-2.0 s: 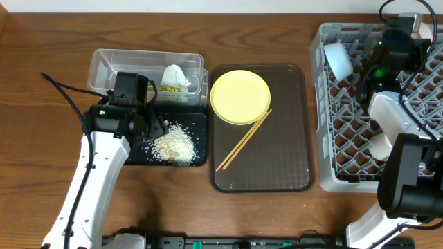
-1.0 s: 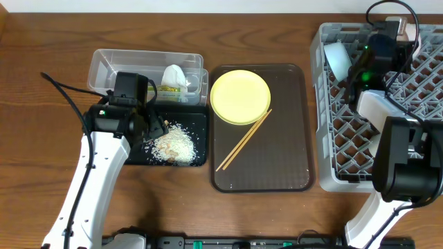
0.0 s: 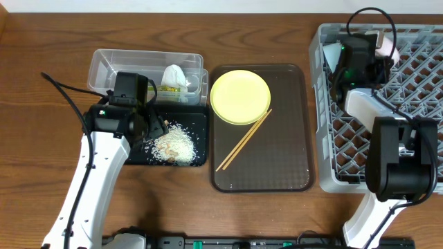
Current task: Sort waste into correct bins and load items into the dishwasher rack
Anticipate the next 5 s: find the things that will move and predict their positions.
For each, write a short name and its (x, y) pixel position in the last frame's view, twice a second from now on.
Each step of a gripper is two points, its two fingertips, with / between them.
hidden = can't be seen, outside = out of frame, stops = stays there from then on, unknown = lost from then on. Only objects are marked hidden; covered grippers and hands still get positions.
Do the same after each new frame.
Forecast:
pink bowl: (384, 50) (374, 59) (371, 62) stops
wooden chopstick: (247, 140) (247, 140) (247, 140) (247, 140) (253, 140) (269, 139) (304, 116) (344, 107) (354, 121) (353, 125) (353, 127)
wooden chopstick: (242, 142) (242, 142) (242, 142) (242, 142) (243, 143) (245, 148) stops
robot's right gripper: (389, 63)/(389, 63) (356, 74)/(382, 75) (280, 109)/(300, 108) (246, 141)/(256, 141) (241, 145)/(249, 146) (261, 151)/(261, 151) (299, 119)/(299, 119) (354, 114)/(354, 114) (350, 122)/(358, 122) (333, 104)/(347, 103) (260, 128)/(272, 124)

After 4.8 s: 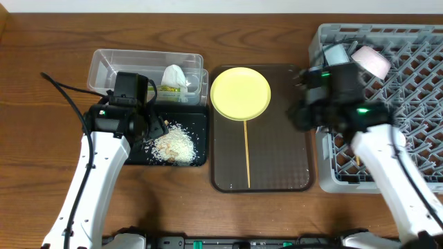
wooden chopstick: (246, 149) (246, 149) (260, 149) (302, 124) (339, 118) (355, 126) (345, 144) (345, 144) hidden (345, 144) (345, 144)
yellow plate: (240, 94) (240, 94) (242, 94) (243, 92) (244, 92) (244, 92) (244, 92) (244, 93) (249, 100) (283, 102) (346, 85)
robot's right gripper: (285, 113)/(297, 109) (242, 143)/(255, 140) (259, 146)/(259, 146) (302, 120)/(302, 120) (357, 109)/(357, 109) (354, 113)/(364, 113) (307, 94)/(318, 93) (269, 108)/(280, 109) (272, 113)/(273, 113) (309, 95)/(309, 95) (398, 82)/(398, 82)

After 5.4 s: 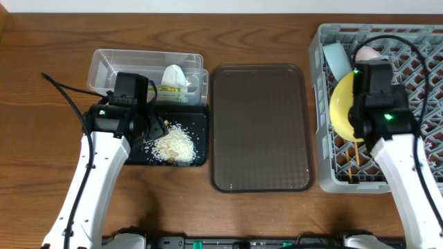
yellow plate: (352, 107) (353, 108) (355, 107) (353, 106) (348, 103) (345, 101) stops
robot's left gripper: (131, 137)/(158, 127) (131, 137)/(158, 127) (131, 137)/(158, 127) (131, 137)/(158, 127) (131, 137)/(158, 127) (131, 137)/(158, 127) (128, 142)/(159, 134) (132, 152)/(164, 146) (134, 158)/(169, 153) stops
robot's right gripper: (391, 96)/(391, 96) (355, 72)/(380, 74) (375, 91)/(376, 91) (415, 107)/(415, 107) (375, 94)/(375, 94) (369, 78)/(377, 79) (316, 108)/(333, 108) (310, 128)/(340, 129) (319, 161)/(354, 167) (320, 170)/(356, 176) (325, 171)/(361, 177)

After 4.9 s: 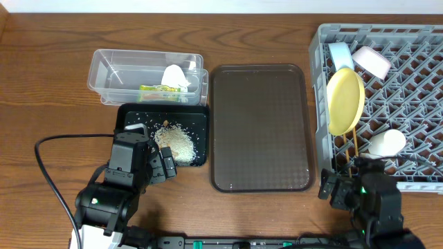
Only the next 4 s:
robot's left gripper: (134, 158)/(169, 154) (134, 158)/(170, 154) (134, 158)/(170, 154) (134, 158)/(170, 154) (134, 158)/(170, 154) (131, 152)/(167, 150) (130, 140)/(166, 143) stops
robot's right gripper: (324, 171)/(360, 178) (328, 147)/(364, 149) (323, 142)/(360, 141) stops

